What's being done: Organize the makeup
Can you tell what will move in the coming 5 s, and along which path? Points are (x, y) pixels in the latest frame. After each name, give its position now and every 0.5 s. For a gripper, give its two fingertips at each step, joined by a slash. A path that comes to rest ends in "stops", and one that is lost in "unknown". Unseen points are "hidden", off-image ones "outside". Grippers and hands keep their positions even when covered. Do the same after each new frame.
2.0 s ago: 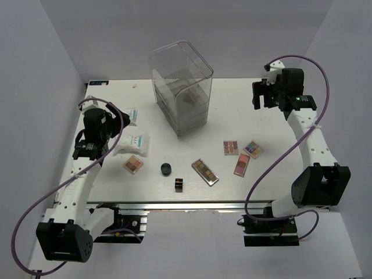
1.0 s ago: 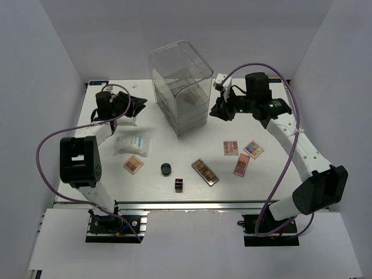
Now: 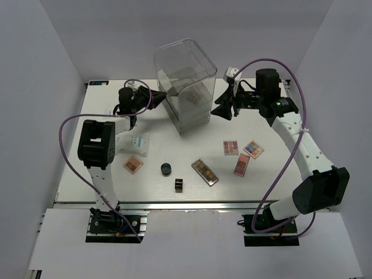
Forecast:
white packet with blue label: (124, 117) (124, 117) (124, 117) (124, 117) (124, 117) (124, 117) (124, 117) (124, 117) (125, 118) (131, 114) (150, 92)
robot's left gripper: (166, 96)/(166, 94) (168, 93)/(168, 93) (158, 90)/(158, 90) (150, 81)/(150, 81) (149, 80)/(149, 80) (147, 79)/(147, 79) (129, 104)/(131, 93) (121, 126)/(125, 114) (122, 122)/(122, 122) (128, 114)/(128, 114) (153, 93)/(153, 93)
robot's right gripper: (211, 112)/(214, 102) (210, 112)/(214, 102) (202, 108)/(207, 101) (175, 107)/(185, 101) (165, 95)/(175, 96) (166, 91)/(168, 91) stops

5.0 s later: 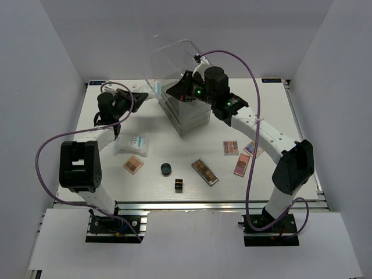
white packet with blue label: (148, 92) (166, 91) (179, 96) (183, 101) stops
white packet with blue label: (131, 145) (131, 145) (131, 145) (131, 145) (131, 145) (132, 144) (134, 140) (139, 135) (142, 138) stops
robot's left gripper: (148, 94)/(148, 94) (170, 87)/(170, 87) (177, 93)/(178, 86) (167, 90)/(167, 90) (139, 131)/(146, 116) (130, 150)/(135, 133) (127, 142)/(129, 138) (132, 135)/(132, 135) (141, 106)/(141, 106) (137, 130)/(143, 114) (139, 142)/(146, 126)

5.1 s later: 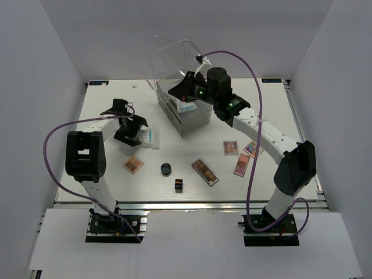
white packet with blue label: (143, 138) (144, 134) (146, 97) (169, 85) (183, 88) (191, 90) stops
robot's left gripper: (140, 143)/(146, 128) (142, 140)/(145, 135) (149, 96)/(150, 92) (173, 86)/(173, 82) (181, 93)/(181, 81) (183, 95)/(183, 94) (158, 107)/(161, 101) (160, 93)/(162, 85) (158, 89)/(159, 82) (152, 102)/(154, 97) (166, 113)/(169, 107)
robot's right gripper: (170, 90)/(170, 90) (170, 90)/(171, 90) (170, 90)/(171, 90) (171, 90)/(171, 90) (172, 89)/(173, 89) (172, 89)/(173, 89) (173, 88)/(173, 88) (173, 89)/(173, 89) (175, 92)/(182, 90) (194, 116)/(201, 109) (205, 109)/(210, 102)

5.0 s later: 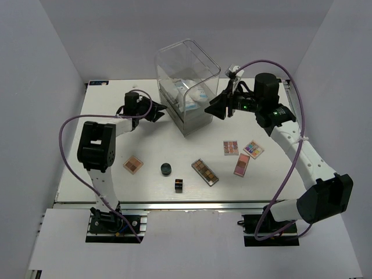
robot's left gripper: (164, 113)/(166, 107) (170, 106)/(171, 105) (168, 106)/(169, 103) (169, 106)/(170, 101) (171, 107)/(171, 104) (171, 106)/(172, 102) (172, 103)/(172, 103) (166, 106)/(166, 106) (157, 113)/(157, 113) (154, 117)/(157, 106) (127, 112)/(138, 101)
robot's right gripper: (204, 110)/(209, 103) (207, 108)/(212, 101) (207, 108)/(212, 101) (208, 109)/(212, 103) (208, 108)/(213, 102) (208, 108)/(213, 102) (208, 108)/(213, 102) (209, 108)/(214, 101) (210, 116)/(214, 108) (207, 164)/(203, 145) (196, 191)/(183, 179)

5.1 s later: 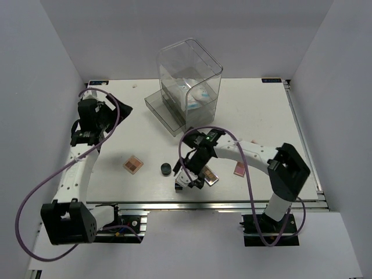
small black and gold case: (179, 185) hidden hidden hidden hidden hidden hidden hidden (174, 113) (171, 112) (166, 109)
robot's left gripper: (119, 119)/(131, 108) (109, 144)/(124, 131) (108, 148)/(122, 136) (113, 152)/(127, 140) (124, 151)/(136, 141) (125, 149)/(137, 140) (130, 152)/(140, 144) (147, 164)/(160, 157) (155, 169)/(172, 165) (159, 169)/(173, 169) (160, 169)/(170, 169)
robot's right gripper: (189, 186)/(174, 176) (188, 185)/(172, 179) (186, 189)/(172, 185) (184, 187)/(177, 185) (167, 157)/(165, 150) (163, 119)/(167, 113) (163, 121)/(171, 110) (166, 119)/(168, 107) (181, 113)/(187, 96) (189, 108)/(197, 92) (192, 109)/(201, 94)

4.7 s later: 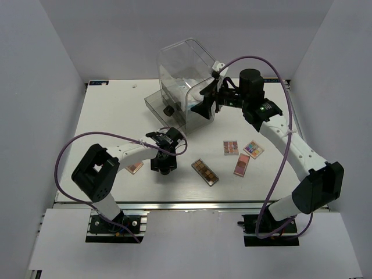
small black and gold case: (169, 110) (163, 108) hidden hidden hidden hidden hidden (154, 104) (152, 102) (155, 100) (158, 97)
round dark jar: (165, 169) (166, 168) (158, 136) (156, 112) (159, 102) (162, 104) (161, 108) (160, 112) (160, 112) (163, 110) (166, 107)
robot's left gripper: (159, 170)/(171, 169) (161, 169)/(171, 168) (160, 148)/(170, 144) (152, 110)/(161, 104) (156, 103)/(164, 97) (158, 107)/(165, 100) (158, 108)/(166, 101) (145, 108)/(145, 108) (151, 122)/(151, 122) (159, 119)/(159, 119) (162, 112)/(162, 112)
robot's right gripper: (190, 108)/(199, 93) (193, 108)/(201, 93) (197, 110)/(206, 94) (202, 112)/(211, 96) (208, 112)/(218, 97) (210, 111)/(221, 97) (211, 112)/(222, 97) (220, 101)/(227, 97) (226, 97)/(227, 96) (229, 96)/(231, 95) (230, 96)/(232, 95)

